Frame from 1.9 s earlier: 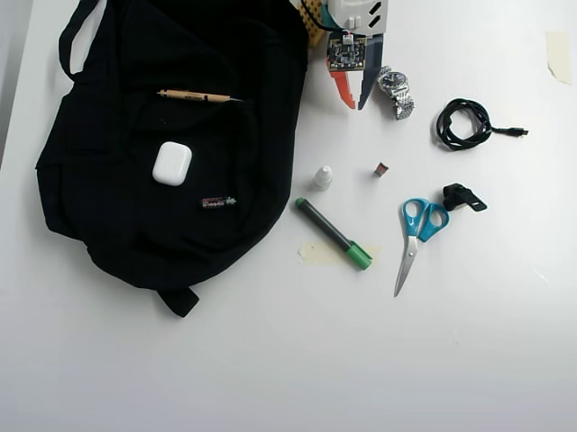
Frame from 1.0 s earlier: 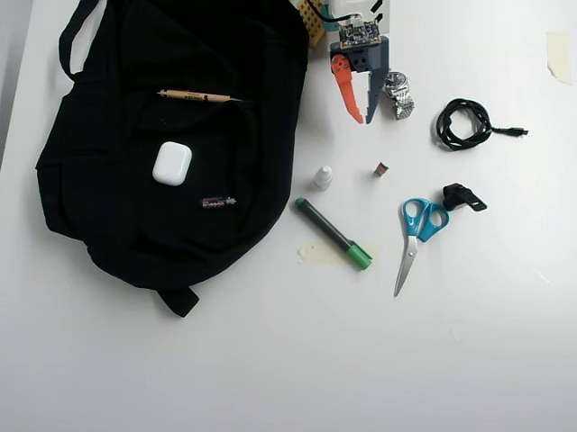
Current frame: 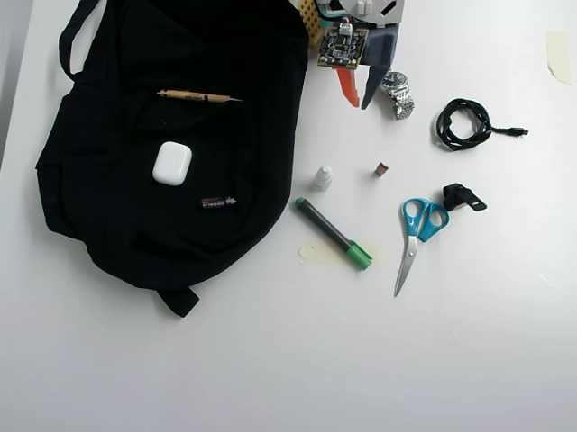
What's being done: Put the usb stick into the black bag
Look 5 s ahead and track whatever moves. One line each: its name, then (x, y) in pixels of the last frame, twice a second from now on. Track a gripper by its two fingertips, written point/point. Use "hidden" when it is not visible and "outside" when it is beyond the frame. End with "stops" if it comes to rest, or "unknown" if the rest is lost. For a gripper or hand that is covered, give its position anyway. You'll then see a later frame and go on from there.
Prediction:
gripper with orange and grey fingers: (357, 107)/(363, 110) (352, 119)/(358, 122) (347, 131)/(353, 134) (342, 143)/(348, 147) (343, 146)/(349, 148) (344, 148)/(351, 149) (345, 151)/(353, 152) (342, 153)/(349, 154) (354, 151)/(362, 152) (376, 148)/(384, 147) (369, 150)/(393, 144)

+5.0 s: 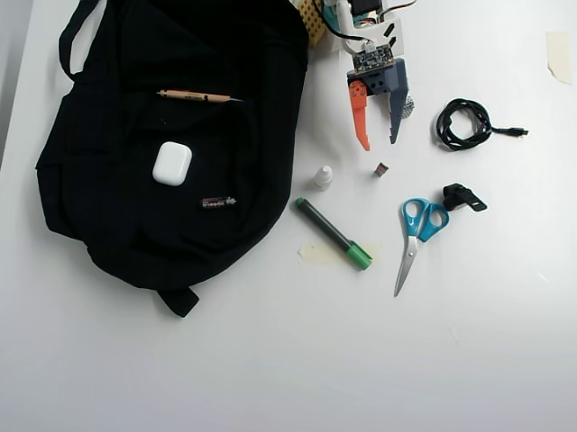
gripper with orange and grey fingers: (368, 150)/(393, 144) (369, 149)/(393, 142) (355, 150)/(388, 143) (342, 147)/(380, 142) (343, 152)/(382, 148) (347, 156)/(386, 152) (353, 164)/(393, 160) (360, 172)/(400, 168) (364, 181)/(404, 177) stops

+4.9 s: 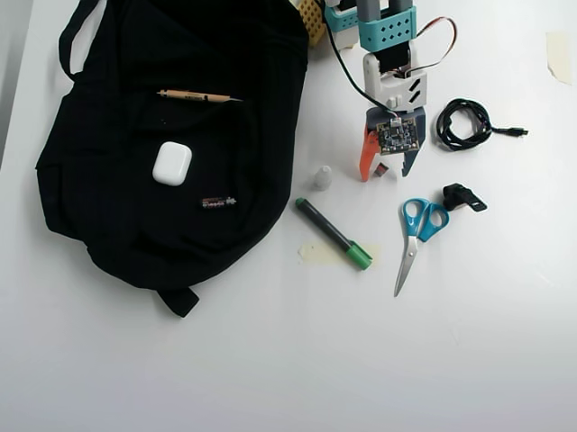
gripper with orange and grey fingers: (364, 181)/(404, 176) (364, 180)/(403, 176) (363, 178)/(402, 176) (373, 181)/(403, 177) (379, 180)/(403, 177) (380, 179)/(402, 175) (376, 177)/(401, 175) (374, 179)/(398, 175) (376, 184)/(396, 175) (372, 176)/(392, 167) (368, 163)/(388, 155)

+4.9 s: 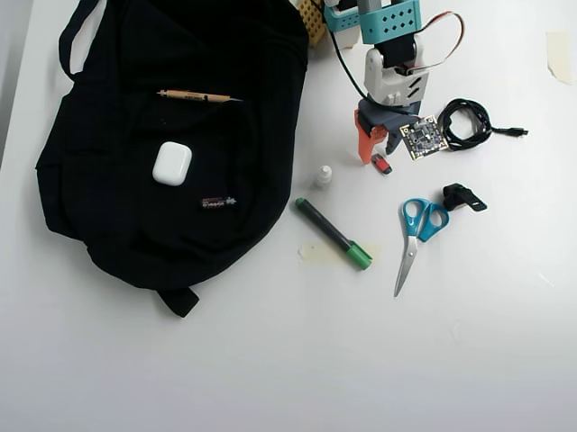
gripper with orange and grey fingers: (366, 164)/(388, 155) (381, 158)/(389, 155) (376, 162)/(390, 155) (370, 165)/(390, 156) (370, 169)/(391, 160) (370, 170)/(391, 161) (371, 171)/(391, 162) (368, 170)/(388, 161) (370, 172)/(390, 164) (375, 170)/(390, 164) (377, 166)/(389, 161)

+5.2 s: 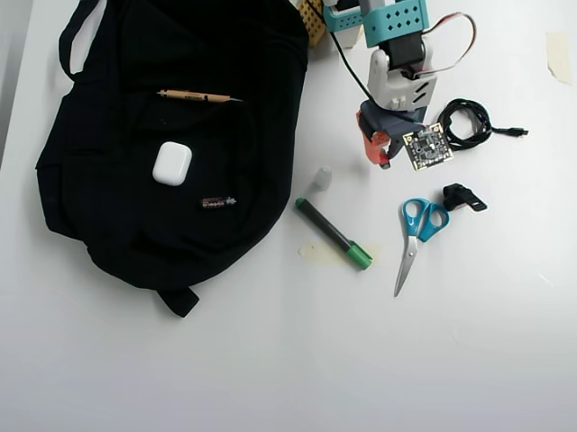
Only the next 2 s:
small red USB stick: (382, 158) (358, 113) (283, 70) (200, 105) (186, 135)
gripper with orange and grey fingers: (376, 164)/(389, 158) (350, 120)/(365, 118) (277, 74)/(289, 77) (184, 93)/(194, 106) (300, 118)/(307, 124)

